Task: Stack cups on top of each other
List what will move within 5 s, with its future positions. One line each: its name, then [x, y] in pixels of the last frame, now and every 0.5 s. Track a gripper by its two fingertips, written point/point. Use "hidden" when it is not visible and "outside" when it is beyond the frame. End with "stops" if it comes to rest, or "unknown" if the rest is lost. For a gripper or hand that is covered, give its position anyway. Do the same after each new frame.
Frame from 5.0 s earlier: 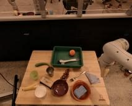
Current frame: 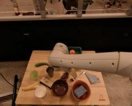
robot's right gripper: [76, 78]/[65, 67] [71, 77]/[60, 68] [70, 77]/[58, 67] [67, 76]/[56, 67] [64, 76]/[54, 67] [63, 76]/[54, 67] [63, 76]/[54, 67] [62, 76]/[54, 66] [61, 76]/[54, 66] [61, 76]/[54, 65] [60, 75]/[54, 64]

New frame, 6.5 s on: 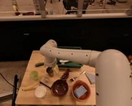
metal cup: [50, 72] [51, 72] [51, 72] [51, 72] [52, 72] [52, 72] [52, 72] [53, 72] [53, 72] [54, 72] [55, 72]
robot's right gripper: [57, 75]/[45, 68] [55, 76]/[42, 72] [55, 75]/[43, 71] [55, 75]/[43, 71] [56, 75]/[46, 71] [56, 75]/[50, 72] [54, 73]/[52, 72] [56, 74]/[51, 72] [58, 73]/[53, 71] [57, 73]/[51, 71] [59, 74]/[49, 70]

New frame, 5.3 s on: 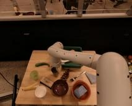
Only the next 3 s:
metal cup: [55, 72] [56, 71] [58, 71] [57, 71] [54, 70] [51, 69] [48, 67]
robot's right gripper: [60, 74]/[51, 70] [60, 73]/[53, 70] [63, 74]/[53, 69] [60, 72]/[55, 70] [57, 72]/[56, 71] [54, 71]/[53, 70] [49, 68]/[48, 67]

